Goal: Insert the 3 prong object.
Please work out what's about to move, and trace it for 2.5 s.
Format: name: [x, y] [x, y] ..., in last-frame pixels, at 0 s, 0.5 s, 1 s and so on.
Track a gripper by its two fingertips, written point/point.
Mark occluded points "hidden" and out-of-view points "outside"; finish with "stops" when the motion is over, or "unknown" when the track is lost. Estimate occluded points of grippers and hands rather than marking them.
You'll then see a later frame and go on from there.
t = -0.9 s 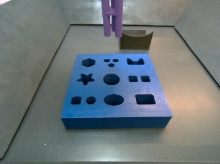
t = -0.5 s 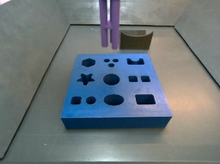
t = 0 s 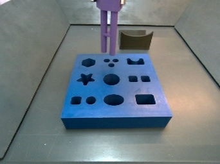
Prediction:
purple three-prong peg: [109, 22] [111, 25] [112, 30] [113, 36] [113, 43] [113, 47]
robot gripper: [94, 1]/[122, 4] [98, 9]/[122, 14] [101, 16]/[122, 23] [102, 23]/[121, 31] [103, 31]/[121, 39] [103, 35]/[120, 44]

